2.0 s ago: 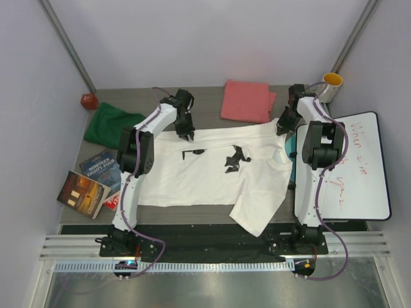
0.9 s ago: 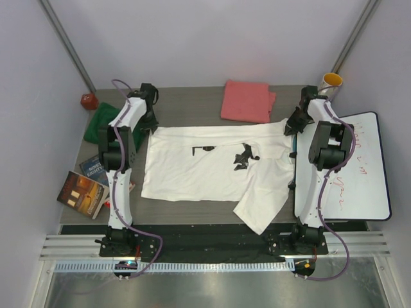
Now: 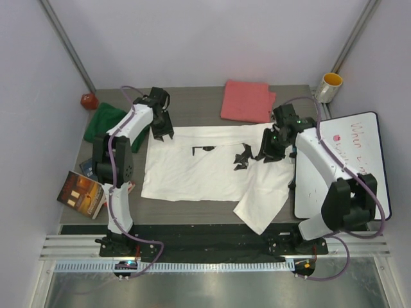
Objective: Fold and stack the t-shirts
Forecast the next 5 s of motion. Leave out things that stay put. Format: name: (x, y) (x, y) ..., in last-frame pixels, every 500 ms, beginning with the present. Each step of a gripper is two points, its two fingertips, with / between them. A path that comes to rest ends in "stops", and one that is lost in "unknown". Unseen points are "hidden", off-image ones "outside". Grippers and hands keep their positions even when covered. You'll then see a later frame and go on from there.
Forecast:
robot's left gripper: (165, 140)/(172, 138) (168, 140)/(175, 138) (169, 140)/(176, 139) (170, 140)/(176, 138) (175, 146)/(180, 145) (175, 147)/(181, 146) (176, 150)/(181, 148) (174, 148)/(180, 147) (151, 156)/(162, 154) (141, 179)/(152, 175) (140, 184)/(151, 179)
robot's right gripper: (258, 159)/(264, 161) (264, 198)/(272, 201) (265, 209)/(274, 212) (262, 218)/(270, 223) (260, 220)/(268, 225) (258, 222)/(266, 228) (262, 227)/(262, 227) (260, 207)/(260, 207) (256, 192)/(256, 192) (256, 184)/(256, 184) (257, 180)/(257, 180)

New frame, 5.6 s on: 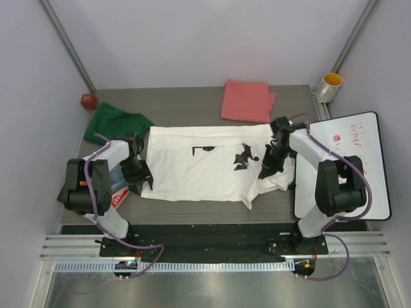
white t-shirt with black print: (218, 162) (219, 161) (219, 156) (220, 151) (220, 149) stops
robot's left gripper: (140, 194)/(151, 189) (146, 192)/(149, 190) (150, 167)/(150, 167) (151, 155)/(151, 155) (149, 146)/(149, 146) (149, 137)/(149, 137) (145, 144)/(152, 141) (139, 137)/(149, 132) (164, 149)/(170, 147) (173, 155)/(175, 154) (170, 162)/(170, 162)
robot's right gripper: (261, 178)/(261, 178) (262, 173)/(262, 173) (272, 157)/(272, 157) (270, 134)/(270, 134) (272, 124)/(272, 124) (271, 128)/(271, 128) (270, 128)/(271, 128) (271, 127)/(273, 129) (271, 131)/(274, 133) (260, 147)/(262, 148) (266, 156)/(266, 157)

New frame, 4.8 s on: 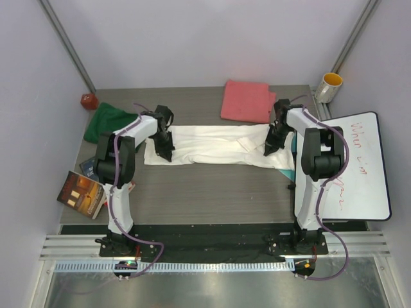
robot's left gripper: (171, 161)/(171, 161) (166, 169)/(166, 169) (163, 173)/(163, 173) stops
robot's right gripper: (265, 155)/(265, 155) (267, 157)/(267, 157) (262, 159)/(264, 159) (259, 149)/(261, 150) (254, 143)/(256, 144) (250, 137)/(252, 138) (247, 134)/(255, 139) (237, 150)/(245, 154) (237, 150)/(245, 154) (242, 149)/(242, 149) (243, 136)/(243, 136)

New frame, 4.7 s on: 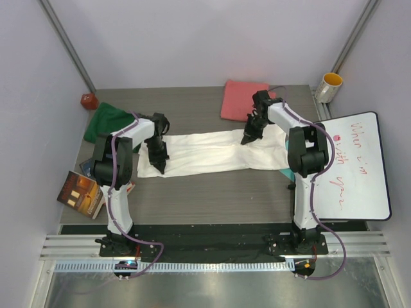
robot's right gripper: (243, 144)/(243, 144) (242, 135)/(242, 135) (239, 126)/(239, 126) (253, 136)/(260, 140) (247, 137)/(255, 142) (243, 136)/(251, 140) (238, 136)/(245, 140) (236, 135)/(236, 136) (230, 135)/(233, 136) (230, 132)/(234, 134) (228, 124)/(233, 126)

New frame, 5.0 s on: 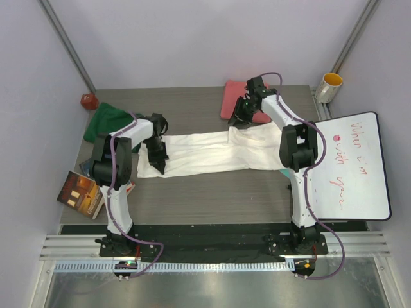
robot's left gripper: (164, 174)/(164, 174) (164, 174)/(164, 174) (164, 175)/(164, 175) (164, 176)/(164, 176) (164, 178)/(164, 178) (164, 180)/(164, 180) (164, 181)/(165, 181) (164, 175)/(168, 175) (161, 190)/(161, 190) (163, 192)/(164, 192) (169, 166)/(171, 166)
robot's right gripper: (228, 124)/(233, 126) (239, 140)/(239, 140) (243, 143)/(243, 143) (247, 143)/(247, 143) (262, 135)/(262, 135) (260, 124)/(262, 125) (263, 133)/(268, 135) (260, 149)/(265, 151) (262, 158)/(263, 158) stops

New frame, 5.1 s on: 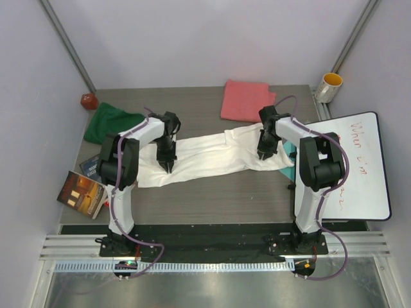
white t-shirt with black print: (217, 155) (214, 162) (200, 168) (184, 161) (177, 154) (176, 151) (179, 149) (180, 149) (179, 149) (176, 150) (173, 151)
robot's left gripper: (169, 172)/(171, 172) (168, 186)/(168, 186) (168, 203)/(168, 203) (171, 211)/(171, 211) (173, 211)/(173, 211) (180, 205)/(180, 205) (190, 195)/(190, 195) (182, 176)/(186, 177) (170, 175)/(172, 176) (169, 190)/(169, 190) (179, 197)/(179, 197)
robot's right gripper: (262, 158)/(264, 159) (263, 161)/(263, 161) (239, 157)/(239, 157) (212, 142)/(212, 142) (194, 134)/(195, 134) (192, 120)/(195, 122) (207, 108)/(210, 111) (202, 98)/(204, 100) (206, 121)/(208, 122) (199, 118)/(200, 119) (192, 115)/(194, 117)

